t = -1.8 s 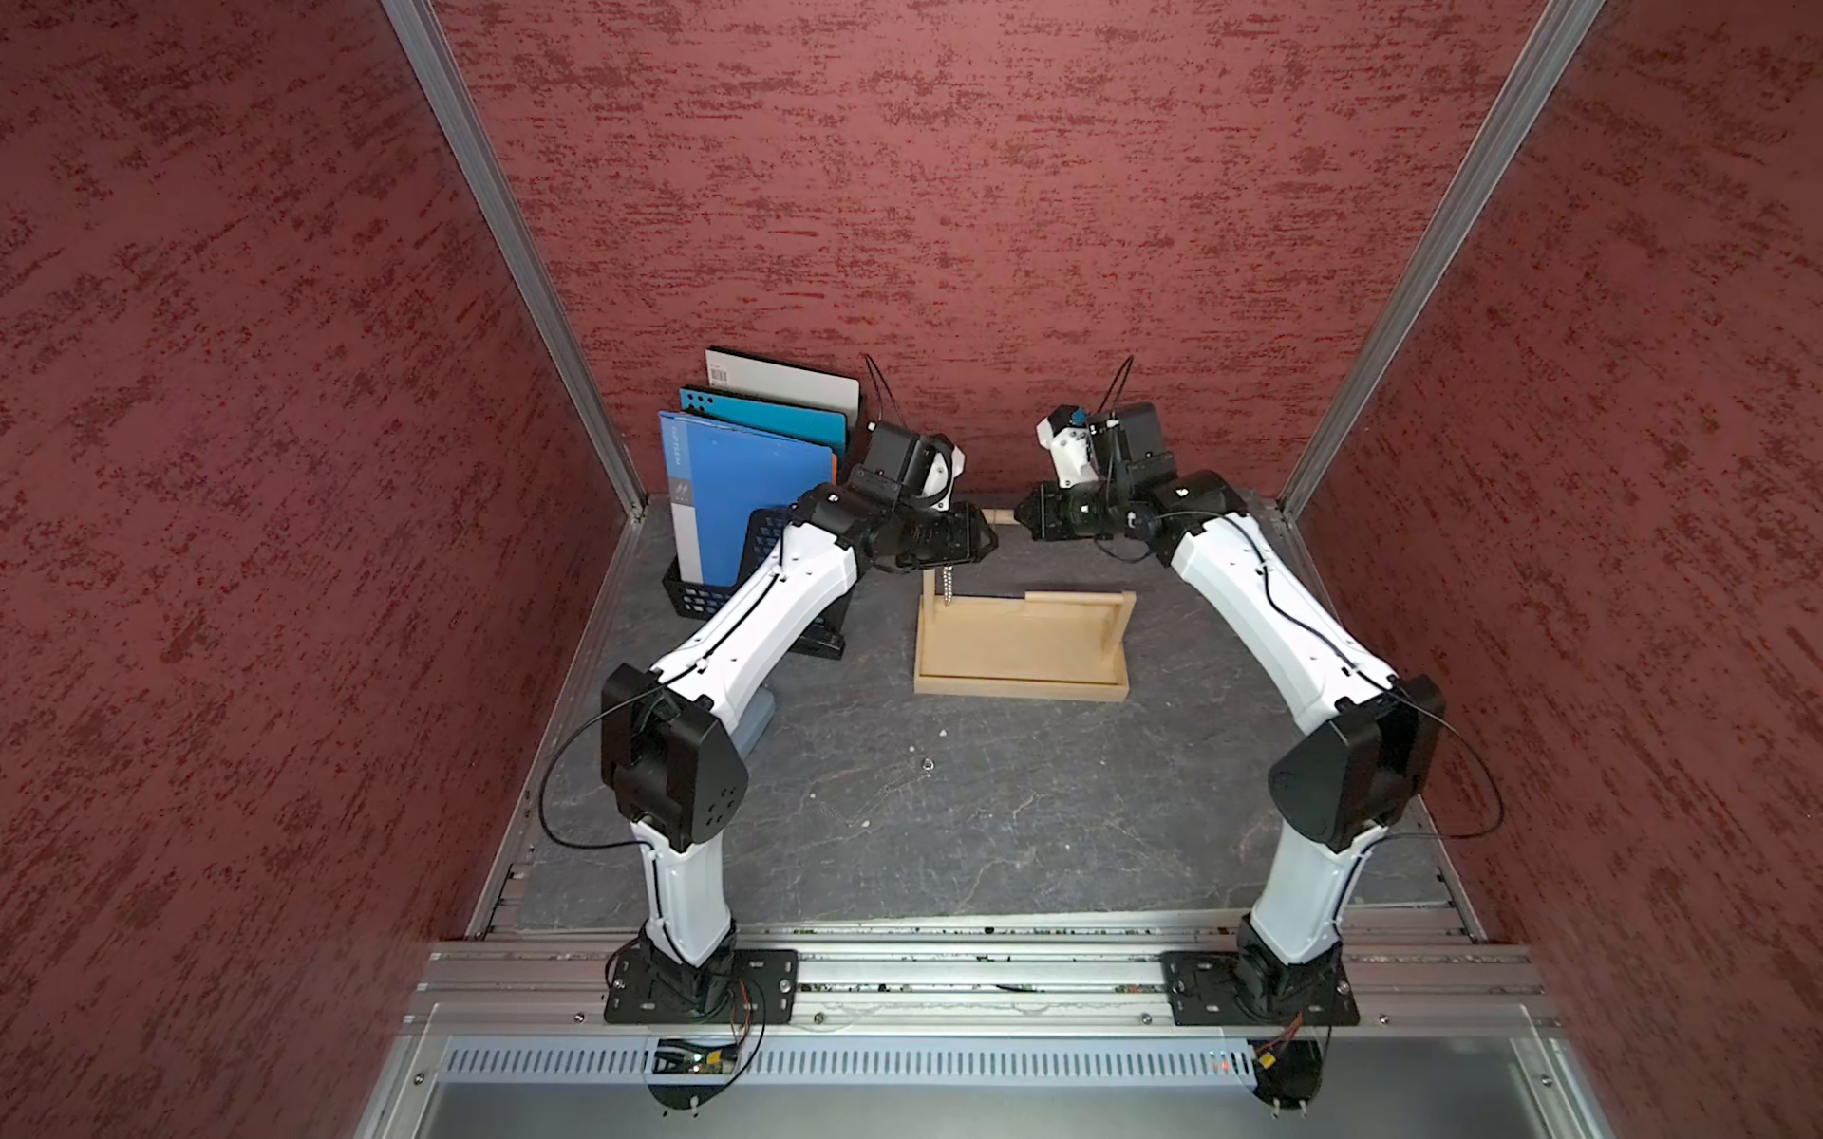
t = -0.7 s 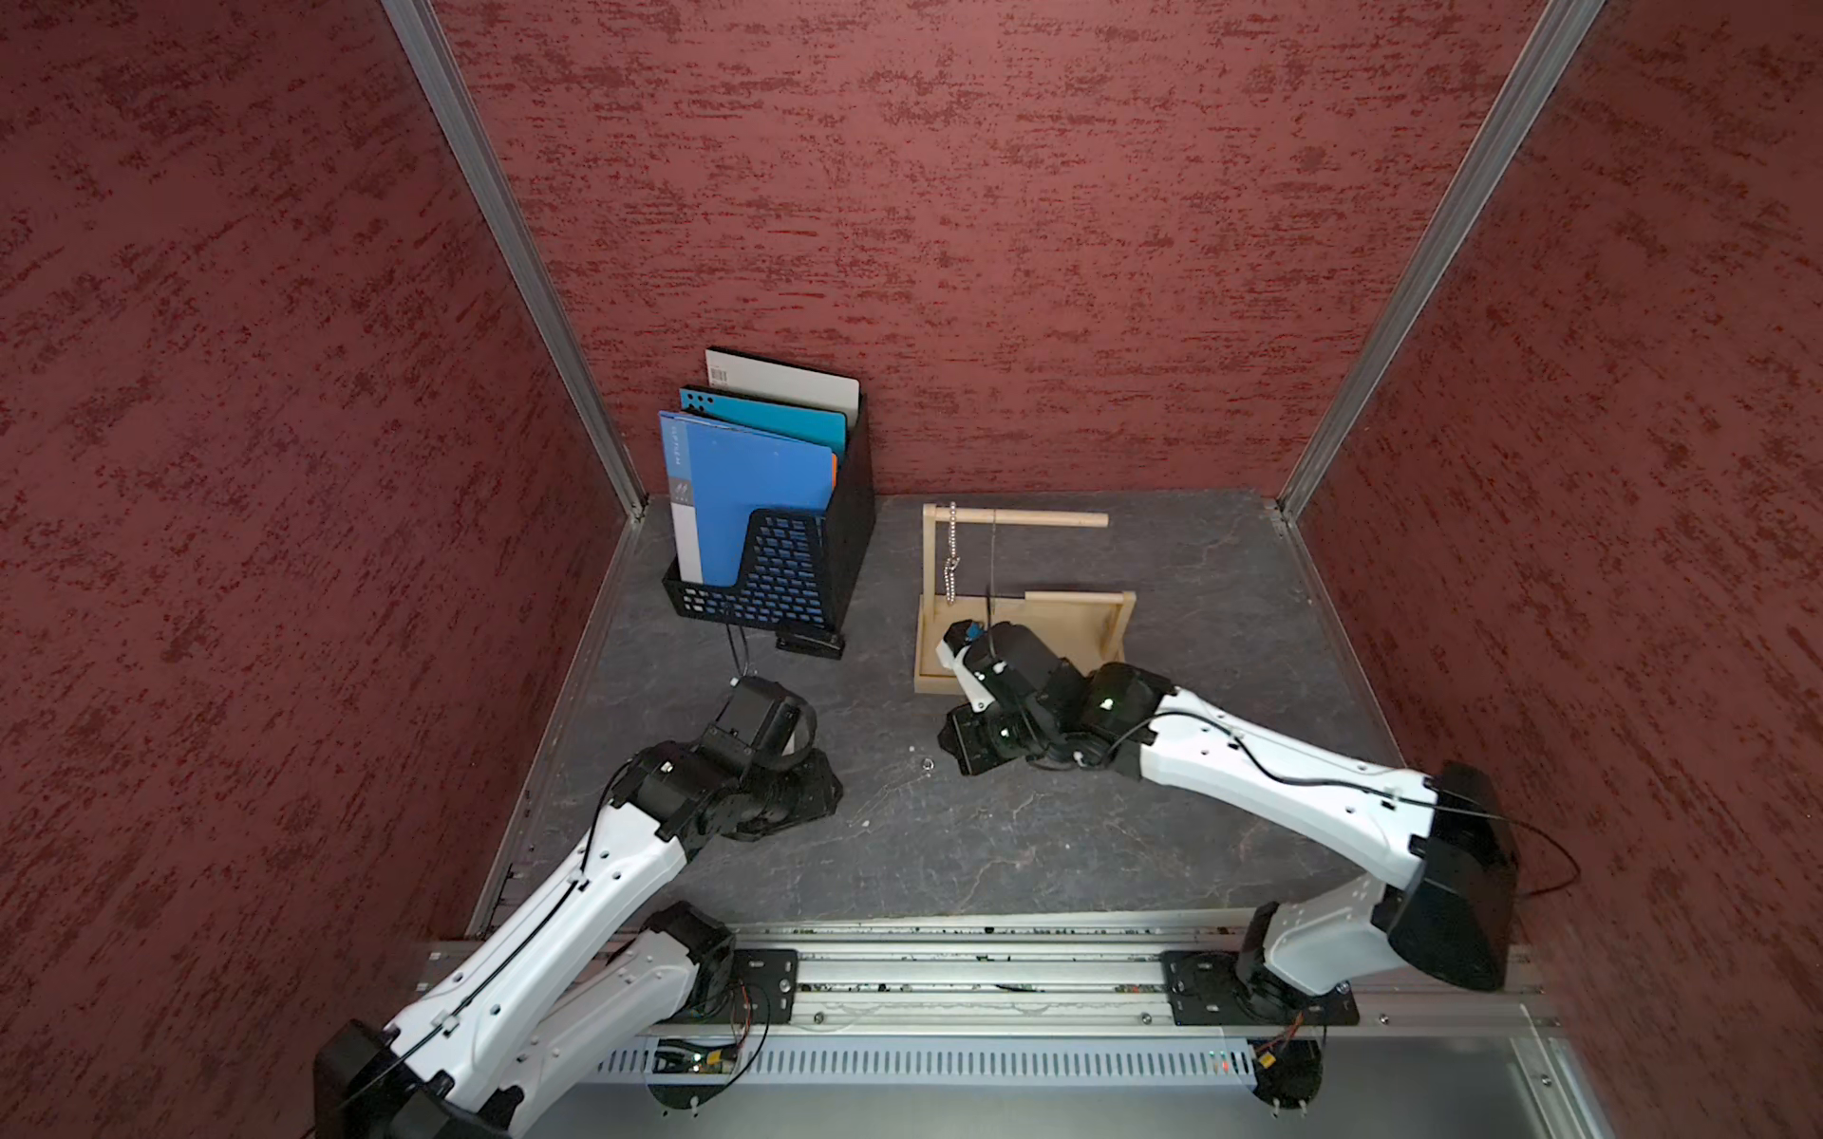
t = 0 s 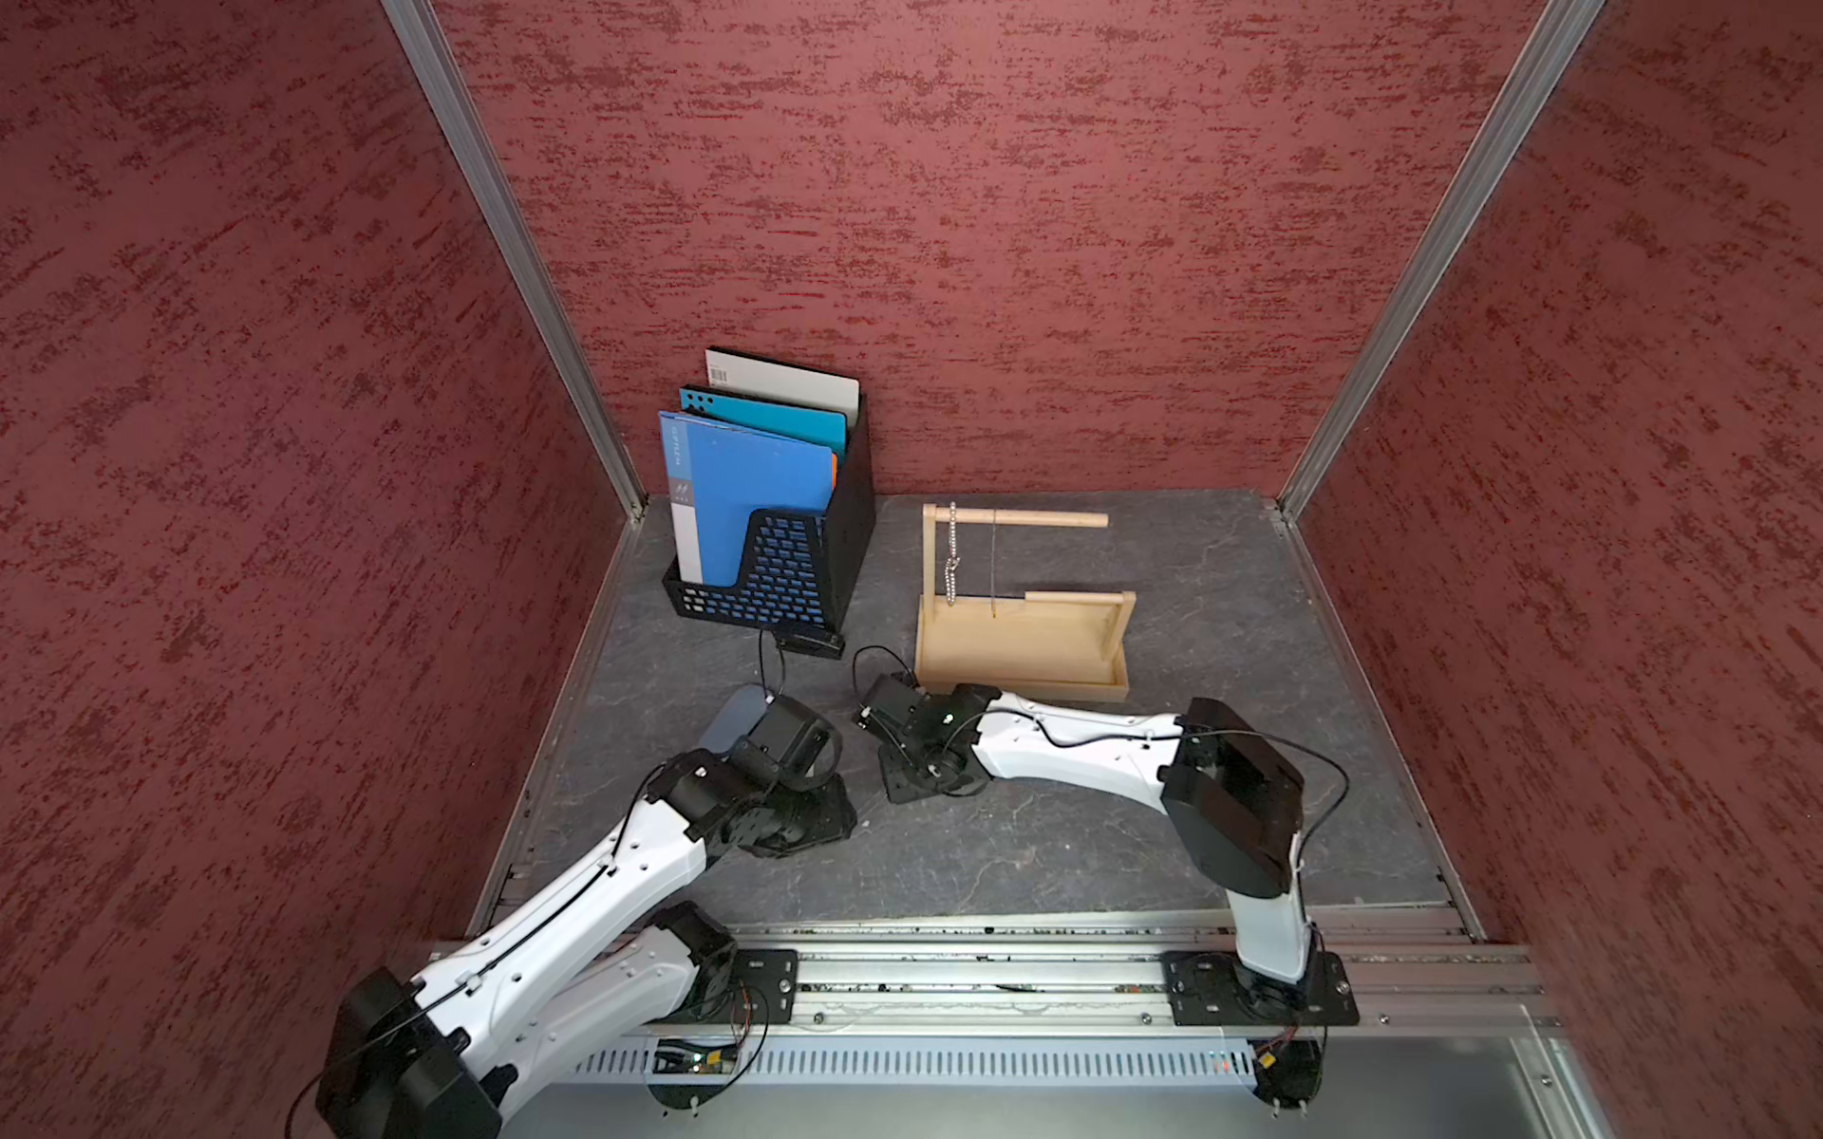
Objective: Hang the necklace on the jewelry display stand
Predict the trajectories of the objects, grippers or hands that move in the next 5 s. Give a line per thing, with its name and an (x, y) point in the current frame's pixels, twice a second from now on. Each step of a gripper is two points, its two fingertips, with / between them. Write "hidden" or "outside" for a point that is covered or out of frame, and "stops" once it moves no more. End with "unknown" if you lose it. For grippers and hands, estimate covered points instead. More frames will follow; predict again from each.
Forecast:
robot's left gripper: (823, 830)/(855, 821) (828, 832)/(860, 825) (860, 801)/(890, 795) (857, 801)/(888, 796) (860, 798)/(891, 796) (871, 789)/(898, 791) (872, 800)/(873, 800) (845, 782)/(845, 782) (824, 772)/(835, 768) (838, 810)/(849, 805) (862, 842)/(874, 837)
robot's right gripper: (897, 782)/(923, 775) (935, 789)/(961, 782) (925, 770)/(953, 765) (938, 780)/(945, 779) (987, 757)/(989, 757) (1001, 789)/(1009, 789) (971, 800)/(984, 798) (908, 788)/(937, 783) (885, 775)/(915, 760) (930, 793)/(945, 781) (1002, 811)/(1011, 806)

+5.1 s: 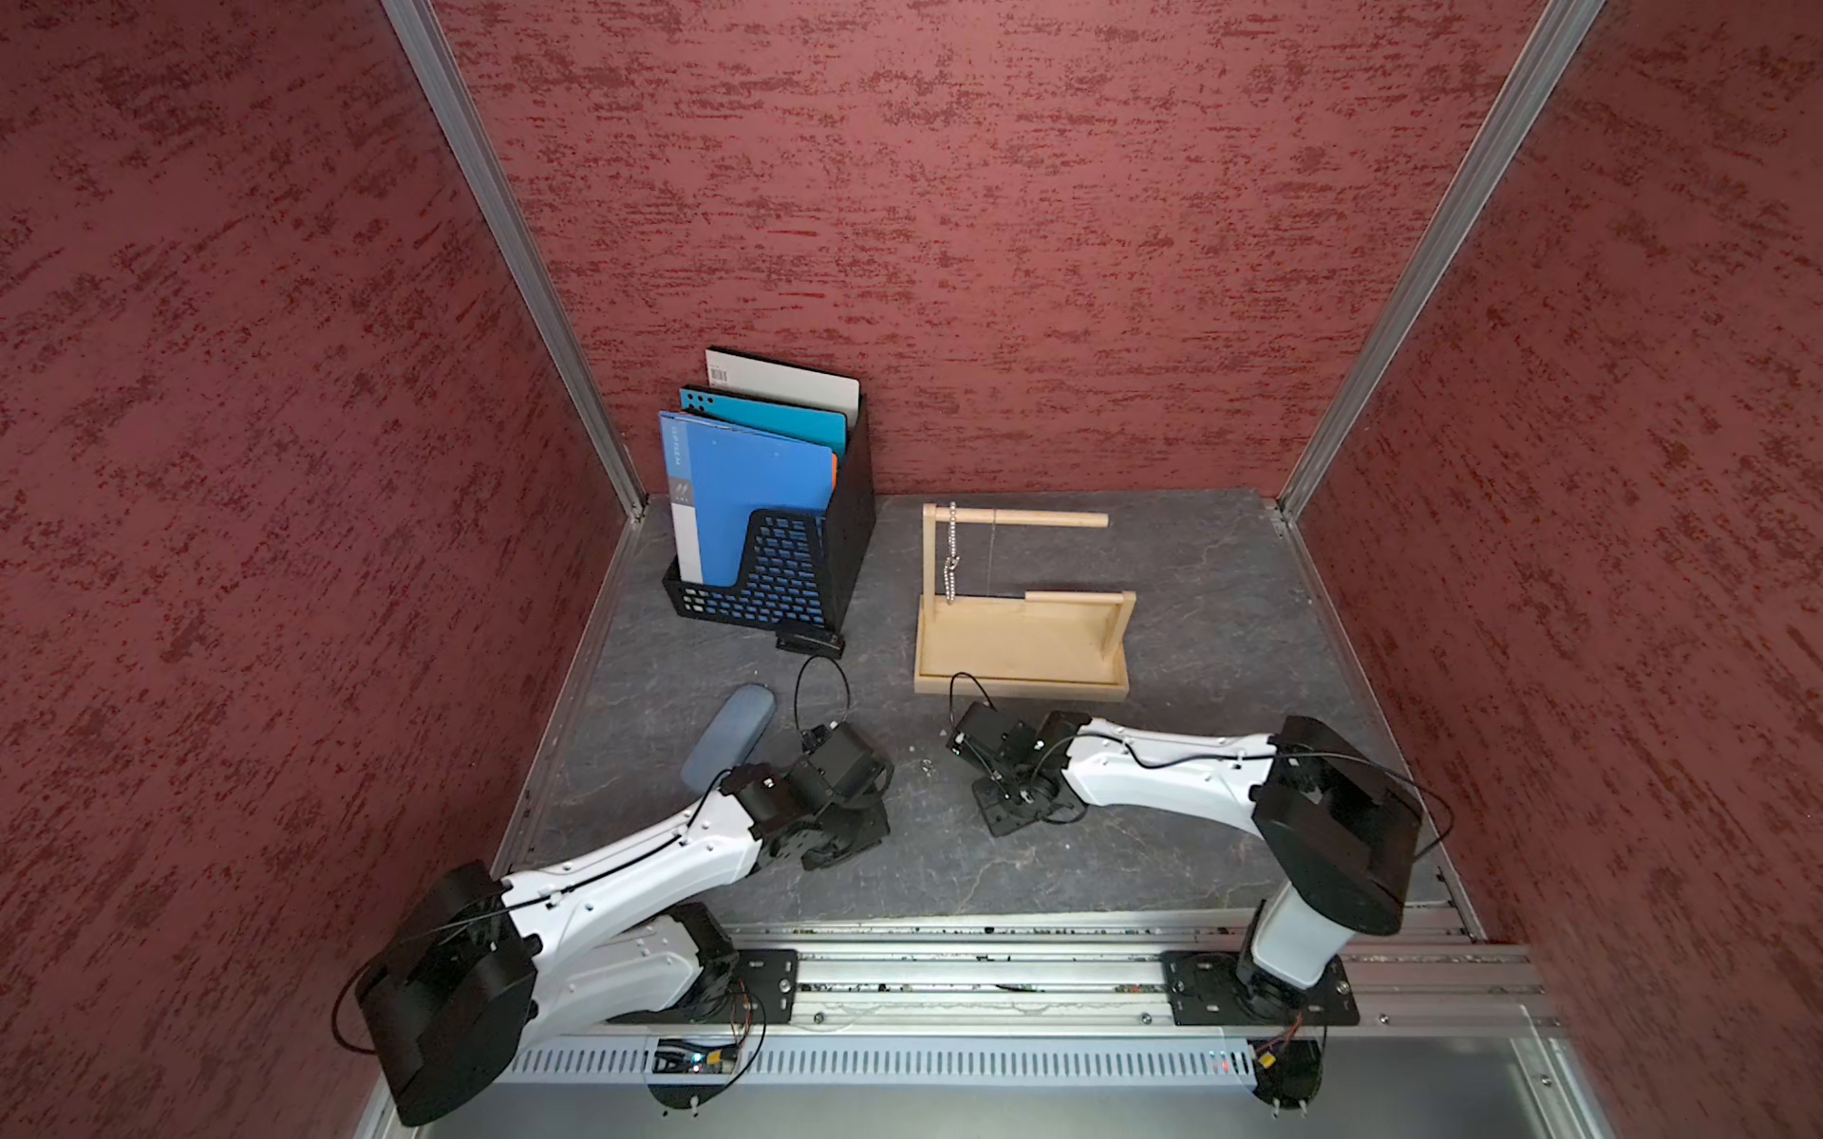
thin silver necklace: (929, 755) hidden hidden (954, 786) (1020, 843) (1025, 837) (1025, 837) (1025, 837) (1016, 805) (1021, 788) (1027, 779)
robot's left gripper: (867, 835)/(878, 829) (875, 792)/(885, 784) (866, 818)/(874, 808) (859, 815)/(867, 805) (919, 758)/(929, 751) (915, 718)/(936, 708) (861, 784)/(881, 771) (856, 797)/(878, 782) (893, 801)/(916, 790) (955, 785)/(981, 782) (973, 772)/(999, 768)
robot's right gripper: (999, 811)/(1011, 805) (876, 742)/(897, 730) (899, 761)/(921, 747) (966, 782)/(972, 778) (1019, 843)/(1029, 841) (990, 799)/(1014, 793) (960, 773)/(981, 761) (974, 767)/(975, 766) (1012, 737)/(1012, 737) (1033, 731)/(1034, 731) (1040, 721)/(1041, 721)

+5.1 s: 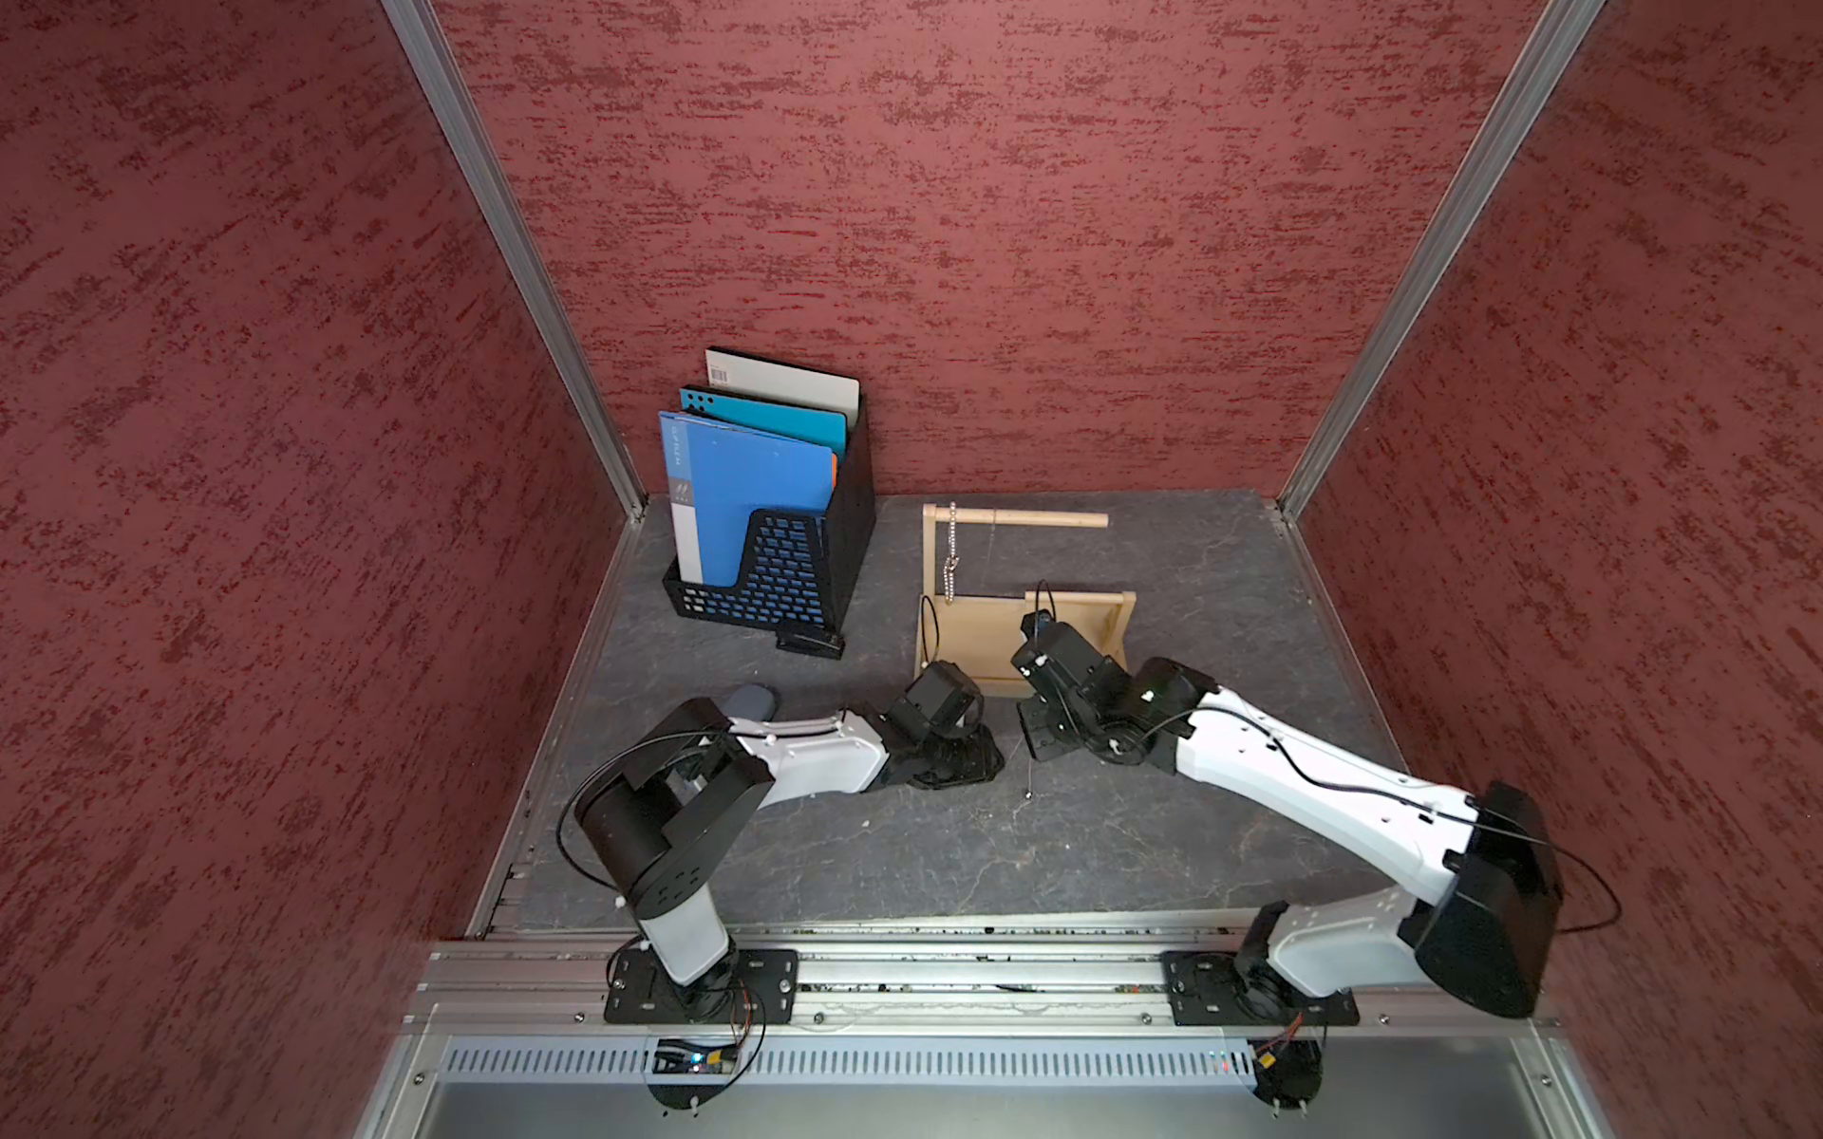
thin silver necklace: (1028, 777) (1031, 777) (1036, 777) (1040, 777) (1021, 770) (1006, 743) (991, 746) (994, 752) (992, 767) (997, 755) (1020, 718)
robot's left gripper: (977, 769)/(1003, 765) (997, 759)/(1023, 756) (1010, 762)/(1037, 763) (1023, 738)/(1026, 738) (1012, 705)/(1012, 705) (1015, 692)/(1015, 692) (1000, 698)/(1000, 698) (1000, 717)/(1000, 717) stops
robot's right gripper: (1041, 714)/(1042, 714) (1044, 710)/(1045, 710) (1050, 707)/(1051, 707) (1062, 708)/(1063, 708) (1087, 710)/(1091, 709) (1062, 737)/(1093, 728) (1038, 736)/(1062, 720) (1003, 741)/(1022, 718) (991, 733)/(1005, 712) (990, 720)/(996, 712) (1029, 683)/(1030, 683)

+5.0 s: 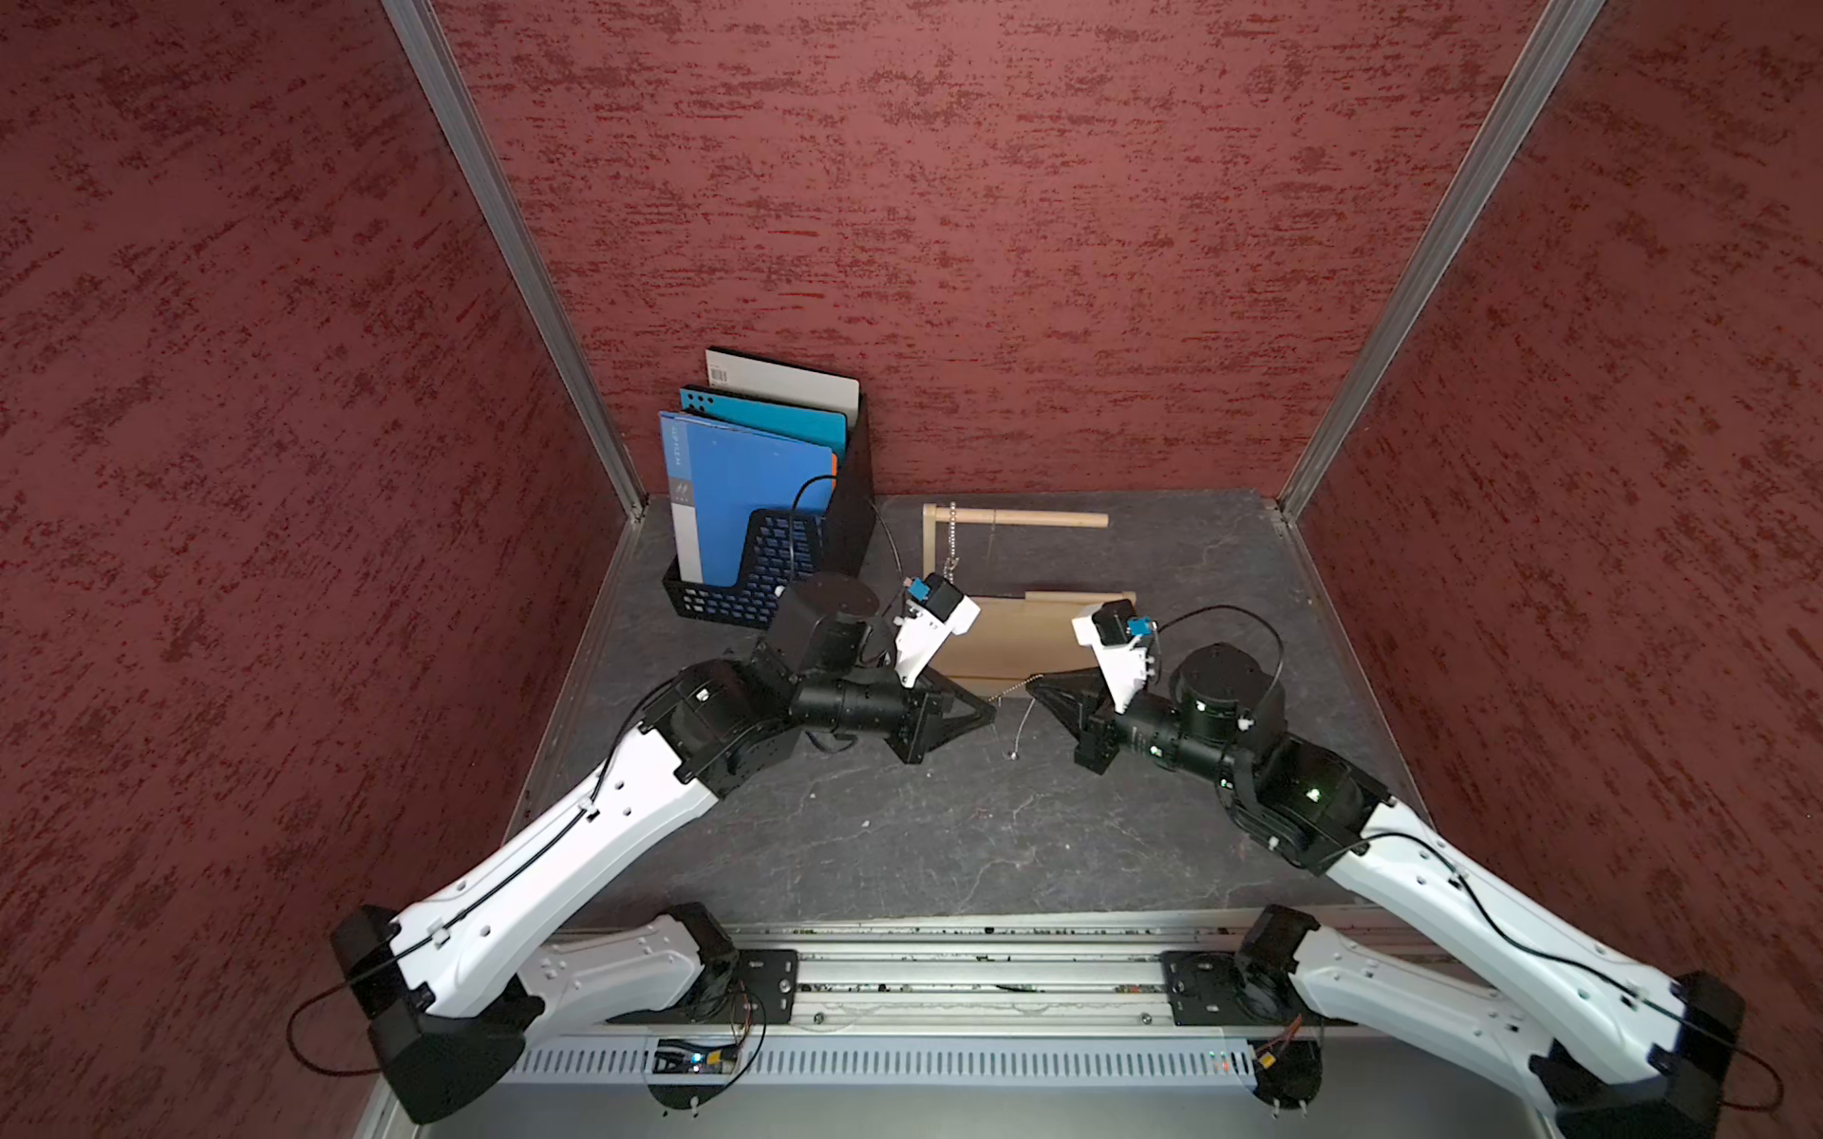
robot's left gripper: (992, 714)/(992, 714) (990, 699)/(990, 699) (997, 667)/(997, 667) (1012, 648)/(1012, 648) (1021, 669)/(1021, 669) (1018, 680)/(1018, 680) (1021, 694)/(1021, 694) (1025, 696)/(1025, 696) (1016, 701)/(1016, 701) (1000, 676)/(1017, 686) (1020, 650)/(1043, 665)
robot's right gripper: (1029, 683)/(1030, 683) (1043, 666)/(1043, 666) (1061, 654)/(1061, 653) (1049, 661)/(1058, 654) (1009, 686)/(1028, 668) (1020, 708)/(1038, 681) (1024, 728)/(1037, 703) (1002, 726)/(1014, 700) (1007, 685)/(1008, 684) (1034, 637)/(1035, 636) (1033, 636)/(1034, 636)

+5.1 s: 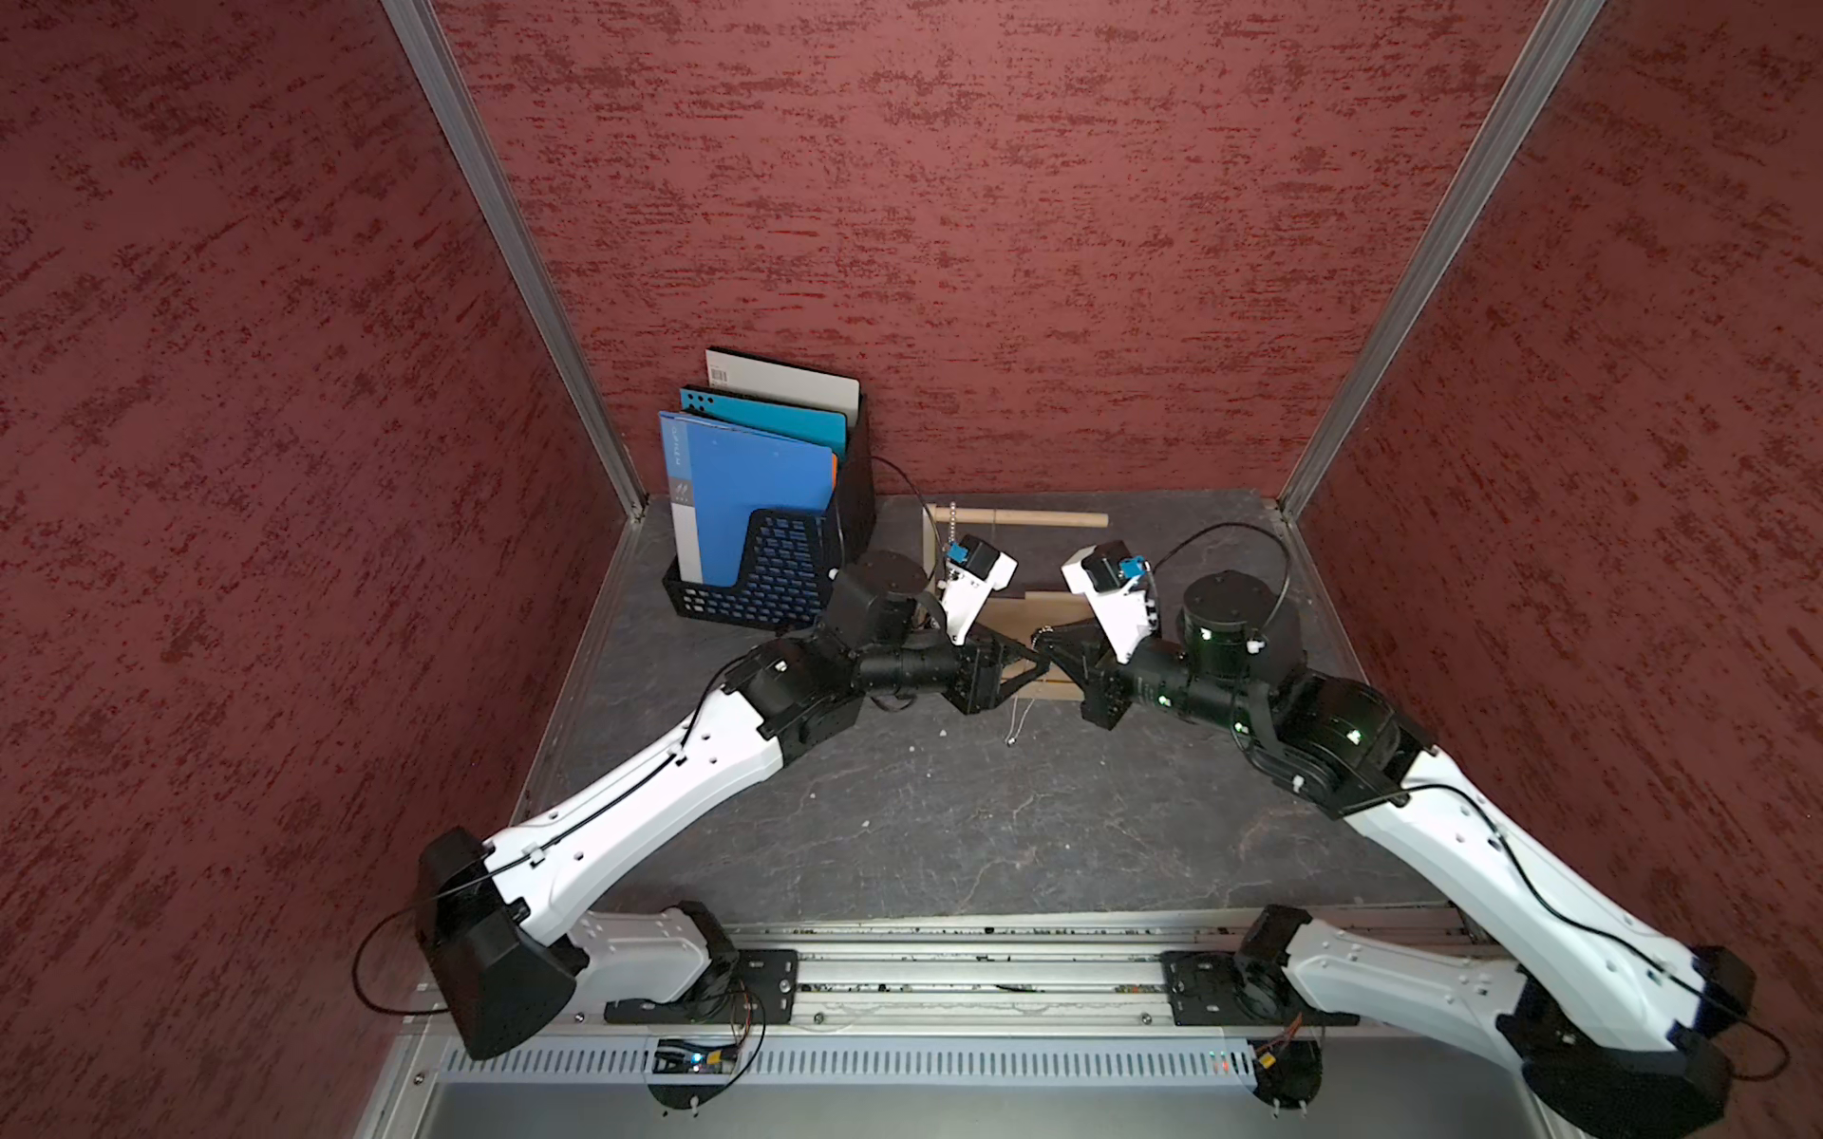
thin silver necklace: (1025, 692) (1028, 683) (1011, 681) (991, 663) (989, 676) (997, 689) (1010, 698) (996, 695) (999, 704) (1017, 706) (1029, 679)
robot's left gripper: (1026, 651)/(1046, 664) (1030, 651)/(1031, 651) (1007, 631)/(1007, 631) (1013, 614)/(1013, 614) (1019, 628)/(1019, 628) (1016, 637)/(1016, 637) stops
robot's right gripper: (1035, 639)/(1035, 638) (1040, 635)/(1041, 634) (1040, 636)/(1044, 632) (1021, 636)/(1033, 625) (1007, 663)/(1028, 639) (1022, 679)/(1040, 656) (997, 678)/(1009, 662) (1000, 665)/(1000, 665) (1014, 689)/(1026, 669) (992, 683)/(1003, 667) (1016, 655)/(1017, 654)

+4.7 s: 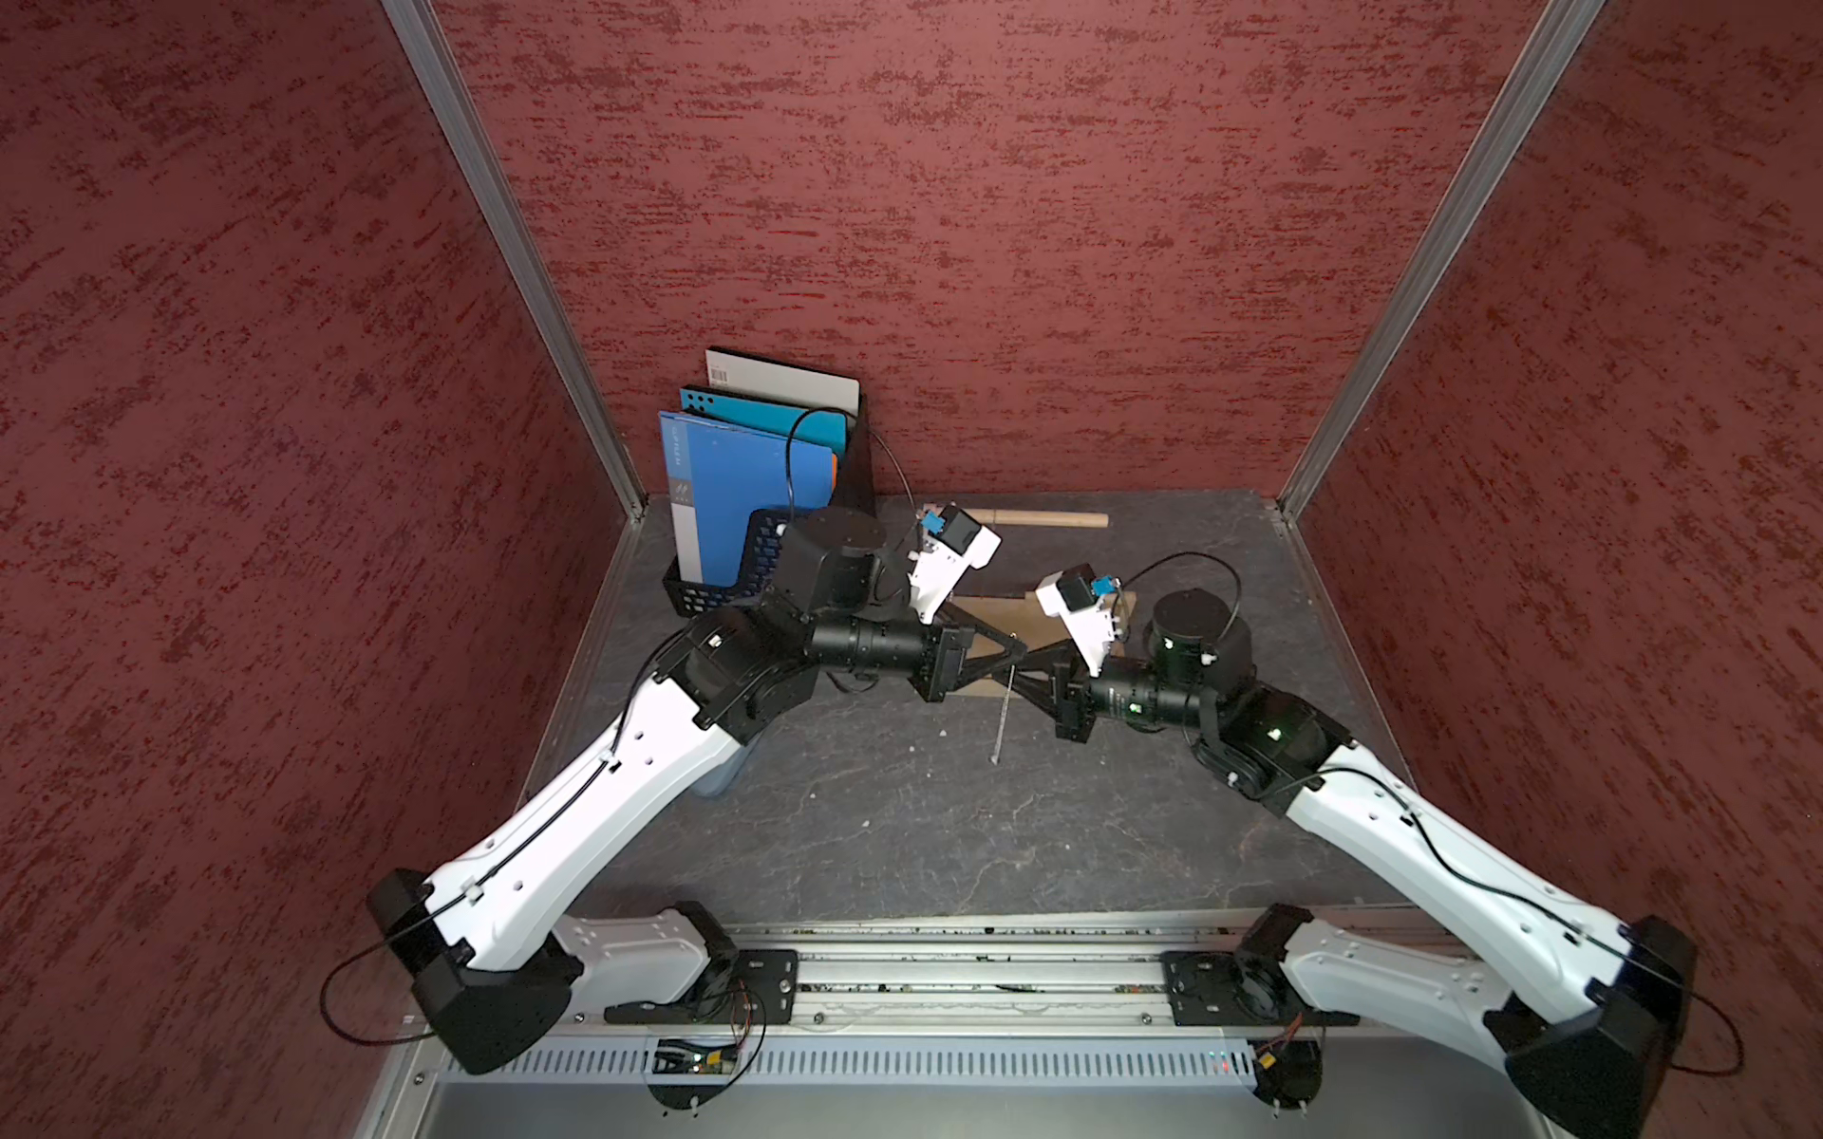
thin silver necklace: (1008, 703) (1042, 663) (1054, 595) (1097, 539) (1120, 522) (1105, 526) (1071, 523) (1043, 523) (1037, 532) (1035, 544) (1034, 554)
robot's left gripper: (1022, 651)/(1022, 651) (1024, 642)/(1024, 642) (1057, 588)/(1057, 588) (1102, 522)/(1102, 522) (1130, 496)/(1130, 496) (1117, 498)/(1117, 498) (1083, 511)/(1083, 511) (1049, 508)/(1049, 508) (1036, 519)/(1036, 519) (1045, 530)/(1050, 530) (1042, 530)/(1047, 530)
robot's right gripper: (993, 672)/(994, 670) (1038, 615)/(1038, 614) (1078, 537)/(1078, 537) (1128, 478)/(1129, 477) (1145, 456)/(1146, 456) (1130, 453)/(1131, 453) (1095, 464)/(1096, 464) (1062, 460)/(1063, 460) (1045, 476)/(1046, 476) (1044, 477)/(1055, 475) (1043, 485)/(1064, 478)

